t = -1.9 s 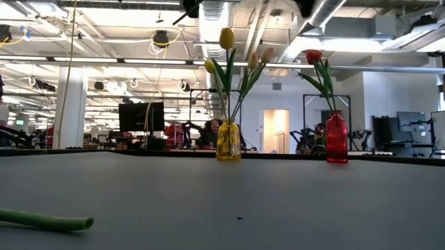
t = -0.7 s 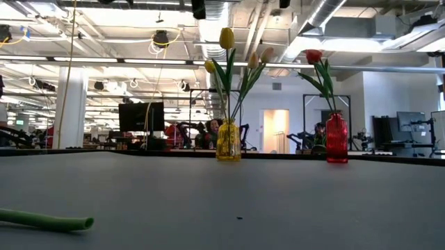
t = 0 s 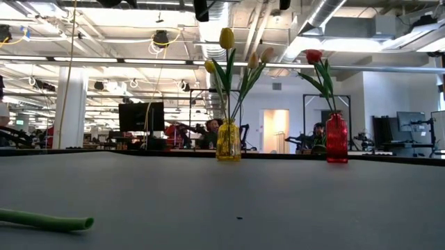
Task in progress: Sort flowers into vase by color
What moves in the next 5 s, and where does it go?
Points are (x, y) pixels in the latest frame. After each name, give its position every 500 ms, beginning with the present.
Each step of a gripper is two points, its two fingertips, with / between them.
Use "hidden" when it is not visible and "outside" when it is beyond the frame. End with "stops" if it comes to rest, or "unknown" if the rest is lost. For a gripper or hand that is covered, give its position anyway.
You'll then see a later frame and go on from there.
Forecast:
red tulip with green stem: (210, 8) (222, 9) (300, 17) (353, 33) (346, 46) (340, 55) (337, 66) (339, 77) (340, 84) (341, 87) (342, 87)
robot's left gripper: outside outside (231, 4)/outside (227, 15)/(231, 5) (227, 16)/(231, 6) (226, 20)/(230, 10) (226, 20)/(230, 10) (227, 18)/(231, 7) (227, 19)/(230, 8) (210, 43)/(210, 29) (147, 51)/(129, 37)
robot's right gripper: outside outside (297, 10)/(298, 11) (349, 34)/(349, 34) (342, 49)/(343, 49) (336, 56)/(337, 56) (334, 63)/(335, 63) (335, 75)/(336, 76) (333, 77)/(341, 78) (342, 71)/(355, 75) (349, 51)/(356, 66)

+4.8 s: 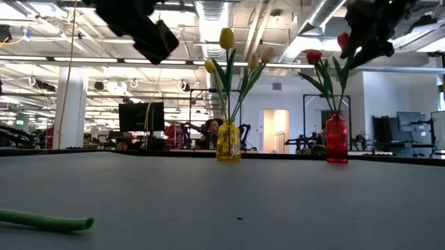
dark red tulip with green stem: (43, 221) (43, 221) (43, 221) (36, 222) (63, 94) (170, 14) (231, 16) (239, 20) (242, 21) (245, 22) (274, 21)
robot's left gripper: (169, 54)/(158, 41) (66, 42)/(17, 12) outside outside (13, 114)/(12, 114) (217, 19)/(217, 19) (229, 7)/(229, 7) (242, 12)/(242, 12) (241, 11)/(241, 11) (241, 9)/(241, 9) (244, 18)/(250, 6)
robot's right gripper: (341, 58)/(349, 69) (368, 38)/(366, 59) (402, 16)/(387, 45) outside/(389, 30) outside/(376, 10) outside outside (272, 27)/(258, 13) (248, 43)/(238, 29) (243, 33)/(241, 30) (262, 39)/(262, 38)

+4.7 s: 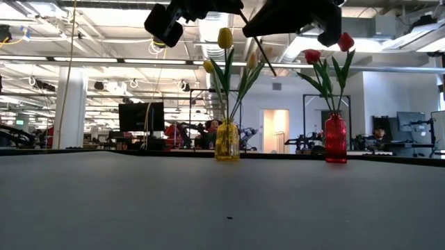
dark red tulip with green stem: (246, 22) (293, 20) (340, 17) (368, 16) (368, 17) (374, 19) (371, 25) (363, 28) (359, 36) (358, 43) (352, 51)
robot's left gripper: (241, 11)/(241, 10) (247, 19)/(256, 0) (217, 12)/outside (216, 26)/(225, 13) (218, 32)/(227, 19) (218, 32)/(228, 19) (219, 30)/(228, 17) stops
robot's right gripper: (247, 32)/(247, 32) (289, 37)/(288, 37) outside outside (362, 0)/(362, 1) (371, 26)/(372, 27) (371, 39)/(372, 40) (363, 40)/(364, 40) (354, 50)/(355, 51) (353, 53)/(354, 54) (343, 59)/(344, 59)

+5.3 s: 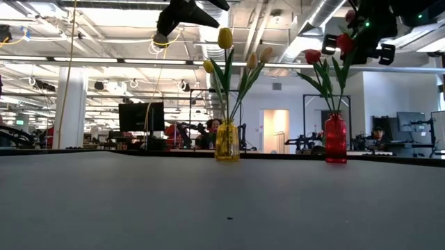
dark red tulip with green stem: (348, 56) (346, 58) (349, 46) (341, 22) (321, 15) (323, 10) (347, 16) (345, 19) (336, 24) stops
robot's left gripper: (219, 25)/(228, 10) (219, 24)/(227, 10) (219, 22)/(227, 7) (219, 22)/(227, 8) (222, 18)/(230, 3) outside outside outside outside outside outside
robot's right gripper: (343, 63)/(344, 63) (343, 65)/(344, 65) (341, 51)/(342, 51) (339, 24)/(339, 24) outside outside outside outside (320, 2)/(319, 3) stops

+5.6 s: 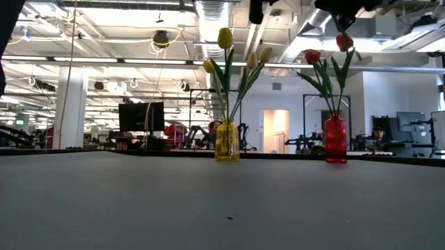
dark red tulip with green stem: (338, 21) (314, 22) (307, 21) (328, 22) (337, 29) (323, 44) (317, 47) (317, 48) (317, 50) (319, 57) (319, 60)
robot's left gripper: outside outside outside outside (345, 15)/(345, 15) (327, 46)/(327, 46) (322, 48)/(322, 48) (323, 44)/(323, 44) (322, 44)/(322, 44) (323, 57)/(324, 57) (323, 63)/(323, 63)
robot's right gripper: outside/(317, 6) (327, 10)/(317, 27) (361, 31)/(355, 55) (377, 35)/(374, 56) (382, 30)/(380, 51) (379, 31)/(379, 52) (374, 33)/(375, 52) (372, 34)/(373, 52) stops

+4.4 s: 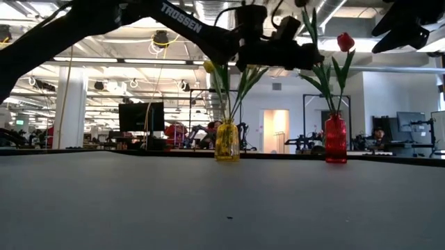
dark red tulip with green stem: (319, 57) (319, 59) (319, 62) (318, 64) (318, 64) (318, 64) (325, 64) (332, 68) (332, 78) (331, 86) (333, 87)
robot's left gripper: (322, 55)/(322, 55) (323, 63)/(323, 63) (322, 64)/(325, 64) (321, 66)/(325, 66) (322, 66)/(326, 66) (322, 66)/(326, 66) (319, 70)/(323, 71) (313, 63)/(318, 64) (315, 53)/(319, 52) (319, 51)/(323, 51) (321, 52)/(325, 52)
robot's right gripper: (373, 37)/(374, 53) (373, 36)/(374, 53) (354, 22)/(356, 36) (316, 18)/(322, 20) (304, 29)/(309, 32) (303, 36)/(304, 37) (310, 34)/(310, 34) (322, 37)/(323, 37) (327, 51)/(328, 51) (325, 67)/(326, 67) (327, 66)/(329, 65)

